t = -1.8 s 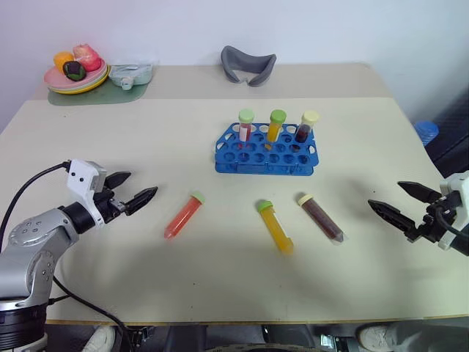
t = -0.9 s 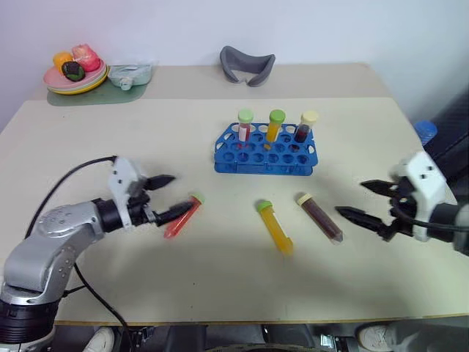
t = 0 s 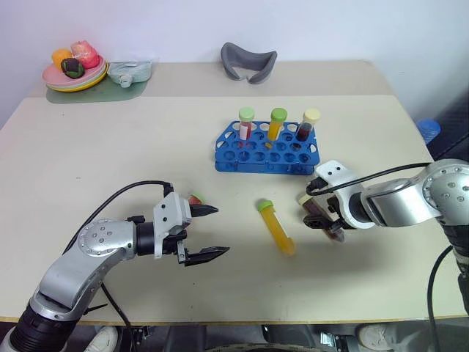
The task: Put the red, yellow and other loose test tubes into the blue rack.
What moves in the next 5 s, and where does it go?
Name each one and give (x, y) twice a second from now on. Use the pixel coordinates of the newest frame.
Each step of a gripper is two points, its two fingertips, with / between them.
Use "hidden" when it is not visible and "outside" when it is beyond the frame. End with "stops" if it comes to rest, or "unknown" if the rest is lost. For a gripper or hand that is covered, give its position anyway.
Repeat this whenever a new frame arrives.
dark brown test tube with cream cap: (321, 218) (320, 216) (319, 215) (318, 189) (317, 133) (314, 133) (311, 140) (309, 147) stops
yellow test tube with green cap: (276, 227) (276, 227) (276, 227) (276, 227) (276, 227) (276, 227) (276, 227) (276, 227) (276, 227) (278, 227) (285, 223)
left gripper: (218, 210)/(230, 249) (220, 210)/(232, 249) (223, 210)/(233, 250) (222, 205)/(234, 244) (219, 184)/(238, 215) (222, 171)/(243, 200) (224, 168)/(245, 197) (217, 169)/(238, 198) (208, 179)/(224, 212) (205, 194)/(216, 231) (203, 202)/(213, 240)
right gripper: (305, 221)/(320, 203) (307, 217)/(320, 203) (309, 213)/(320, 202) (309, 184)/(320, 177) (311, 126)/(326, 122) (310, 126)/(326, 124) (305, 133)/(323, 130) (313, 133)/(346, 122) (291, 174)/(322, 154) (267, 215)/(285, 192) (273, 215)/(289, 200)

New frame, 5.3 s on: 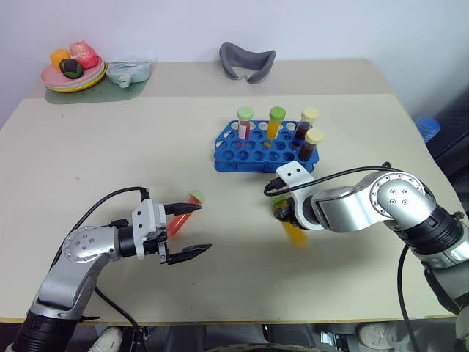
yellow test tube with green cap: (289, 221) (291, 221) (292, 220) (296, 221) (270, 148) (276, 124) (276, 133) (275, 136) (274, 140) (275, 150) (276, 150)
left gripper: (202, 208)/(212, 245) (204, 204)/(214, 241) (207, 199)/(218, 236) (207, 198)/(218, 235) (204, 196)/(218, 230) (199, 159)/(222, 181) (198, 163)/(221, 186) (199, 165)/(221, 188) (199, 166)/(222, 190) (194, 164)/(217, 187) (177, 156)/(202, 177)
right gripper: (277, 215)/(292, 205) (278, 214)/(292, 204) (280, 213)/(293, 203) (284, 217)/(296, 207) (258, 142)/(276, 135) (269, 114)/(287, 111) (271, 123)/(289, 121) (269, 125)/(287, 123) (266, 125)/(286, 123) (262, 134)/(290, 122) (260, 194)/(284, 163)

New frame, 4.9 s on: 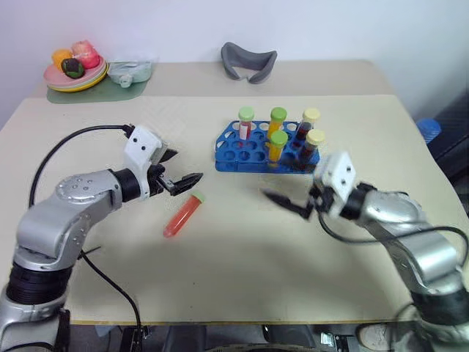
red test tube with light green cap: (184, 215) (181, 212) (178, 209) (172, 203) (165, 198) (167, 196) (166, 195) (172, 178) (210, 111) (236, 122) (247, 133)
left gripper: (178, 152)/(204, 174) (174, 172)/(194, 192) (170, 193)/(185, 210) (164, 197)/(177, 214) (159, 193)/(171, 210) (163, 188)/(173, 203) (165, 186)/(173, 196) (170, 170)/(180, 178) (202, 101)/(222, 106) (229, 113)/(247, 117) (242, 122)/(258, 127)
right gripper: (262, 191)/(287, 161) (253, 205)/(272, 173) (244, 219)/(256, 185) (240, 224)/(249, 189) (238, 224)/(248, 191) (235, 225)/(245, 192) (234, 224)/(244, 191) (237, 219)/(249, 187) (259, 192)/(277, 168) (268, 184)/(290, 166) (271, 183)/(293, 166)

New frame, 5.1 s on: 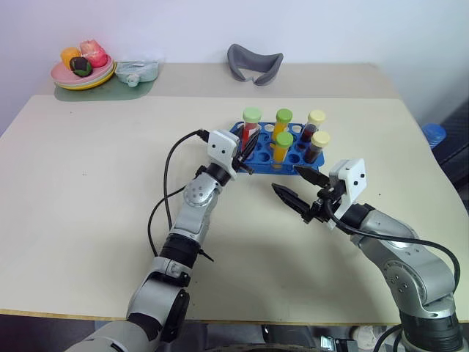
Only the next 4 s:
red test tube with light green cap: (249, 135) (254, 136) (253, 136) (250, 138) (250, 138) (251, 138) (250, 142) (250, 146) (250, 149)
left gripper: (244, 124)/(260, 129) (248, 129)/(265, 134) (248, 128)/(265, 133) (245, 131)/(261, 137) (245, 130)/(261, 137) (246, 130)/(262, 135) (209, 138)/(230, 147) (172, 146)/(199, 160) (130, 153)/(161, 171)
right gripper: (271, 183)/(294, 166) (271, 185)/(295, 167) (271, 185)/(294, 168) (271, 185)/(294, 168) (271, 185)/(293, 168) (270, 185)/(293, 168) (293, 188)/(316, 171) (315, 191)/(339, 175) (337, 194)/(361, 178)

